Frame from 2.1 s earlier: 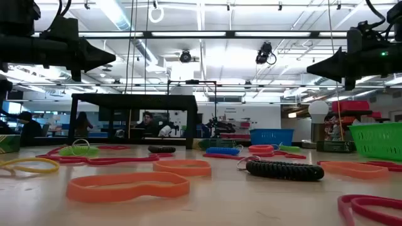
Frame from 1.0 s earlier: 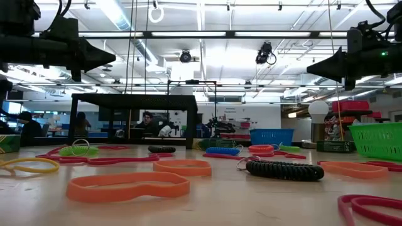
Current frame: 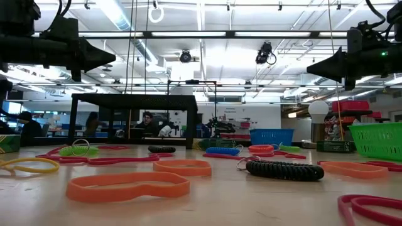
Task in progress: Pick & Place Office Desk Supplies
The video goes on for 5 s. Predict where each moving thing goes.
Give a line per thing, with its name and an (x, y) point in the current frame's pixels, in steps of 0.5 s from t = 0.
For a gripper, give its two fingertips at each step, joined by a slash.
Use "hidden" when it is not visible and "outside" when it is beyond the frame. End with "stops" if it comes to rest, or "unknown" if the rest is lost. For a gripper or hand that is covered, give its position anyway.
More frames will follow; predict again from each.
robot's left gripper: (116, 60)/(116, 59) (116, 60)/(116, 59) (116, 60)/(116, 59) (116, 59)/(116, 59) (116, 61)/(117, 60) (117, 54)/(117, 52) (111, 37)/(110, 35) (113, 52)/(112, 52) (101, 62)/(101, 62) (72, 43)/(72, 43) outside

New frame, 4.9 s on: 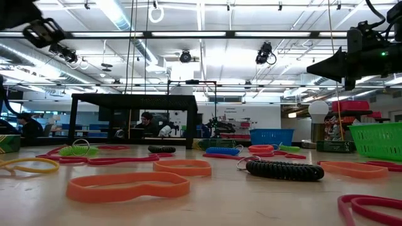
red plastic basket: hidden hidden hidden hidden hidden (44, 11) (133, 22) (159, 64) (171, 85) (174, 89) (175, 90)
robot's left gripper: outside outside outside outside outside (18, 26)/(18, 25) (134, 37)/(134, 36) (141, 76)/(142, 75) (154, 89)/(155, 89) (161, 95)/(161, 94) (159, 90)/(159, 90)

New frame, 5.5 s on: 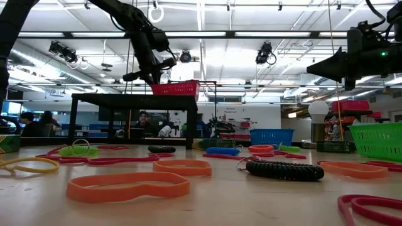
blue plastic basket: (272, 137) (272, 137) (272, 137) (272, 137) (272, 137) (272, 137) (272, 137) (272, 137) (272, 137) (270, 137) (266, 130)
robot's left gripper: (158, 93)/(159, 93) (157, 94)/(160, 92) (153, 80)/(159, 77) (174, 58)/(175, 57) (194, 46)/(194, 46) (191, 62)/(191, 62) (185, 63)/(186, 61) (186, 61)/(187, 60) (186, 62)/(186, 61) (183, 58)/(183, 58) (164, 56)/(165, 56)
robot's right gripper: (306, 70)/(306, 71) (306, 70)/(306, 71) (306, 70)/(306, 71) (306, 70)/(306, 71) (306, 64)/(307, 65) (303, 59)/(303, 60) (285, 80)/(285, 80) (283, 111)/(288, 112) (285, 127)/(293, 129) (284, 131)/(288, 132) (284, 127)/(284, 127)

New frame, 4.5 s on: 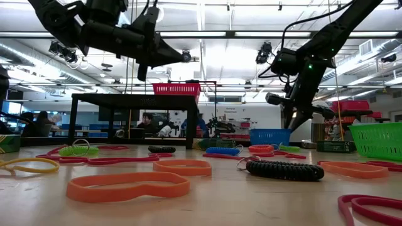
blue plastic basket: (270, 137) (266, 130) (240, 118) (200, 104) (162, 103) (125, 121) (121, 131) (124, 135) stops
robot's left gripper: (183, 58)/(183, 58) (164, 56)/(165, 56) (152, 62)/(152, 62) (150, 66)/(150, 66) (146, 72)/(146, 72) (144, 77)/(144, 77) (143, 77)/(143, 77) (147, 52)/(147, 51) (109, 82)/(106, 80) (106, 114)/(93, 114) (109, 118)/(98, 120)
robot's right gripper: (284, 131)/(288, 132) (284, 127)/(284, 127) (278, 91)/(278, 92) (251, 70)/(252, 71) (177, 85)/(177, 85) (157, 104)/(157, 105) (160, 95)/(165, 100) (205, 59)/(205, 60) (248, 61)/(248, 61) (255, 61)/(255, 61) (255, 61)/(255, 61)

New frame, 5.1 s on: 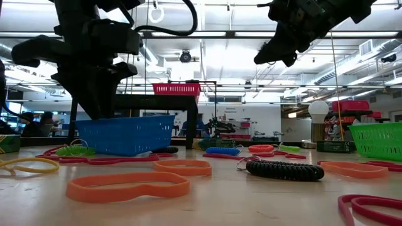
blue plastic basket: (125, 135) (126, 134) (126, 119) (122, 84) (119, 48) (119, 63) (126, 85) (127, 88) (128, 90) stops
green coil keychain: (75, 150) (75, 150) (74, 150) (71, 150) (67, 151) stops
robot's left gripper: (110, 118)/(97, 119) (111, 136)/(95, 141) (115, 121)/(114, 122) (129, 29)/(129, 29) (124, 32)/(124, 32) (119, 66)/(119, 66) (125, 82)/(125, 82) (127, 87)/(127, 87) (128, 89)/(128, 89) (129, 89)/(128, 89) (130, 85)/(129, 86)
robot's right gripper: (255, 61)/(255, 61) (254, 60)/(254, 61) (254, 61)/(254, 61) (254, 61)/(254, 61) (253, 59)/(253, 59) (253, 59)/(253, 59) (252, 58)/(252, 59) (252, 58)/(252, 59) (250, 56)/(250, 56) stops

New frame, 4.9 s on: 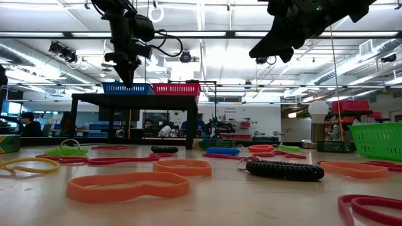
green plastic basket: (382, 141) (382, 141) (382, 141) (382, 141) (382, 141) (382, 141) (382, 141) (382, 141) (382, 141) (378, 137) (369, 125)
robot's left gripper: (130, 87)/(129, 87) (137, 74)/(137, 74) (148, 89)/(148, 89) (153, 87)/(153, 87) (151, 87)/(152, 87) (152, 88)/(153, 88) (158, 59)/(158, 59) (174, 40)/(174, 40) (172, 48)/(172, 47) (172, 49)/(172, 48) (157, 58)/(157, 57)
robot's right gripper: (250, 55)/(250, 55) (250, 55)/(250, 55) (250, 55)/(250, 55) (250, 55)/(250, 55) (250, 55)/(250, 55) (250, 55)/(250, 55) (281, 77)/(281, 77) (351, 106)/(350, 106) (367, 117)/(355, 118) (374, 134)/(365, 135) (341, 102)/(341, 103)

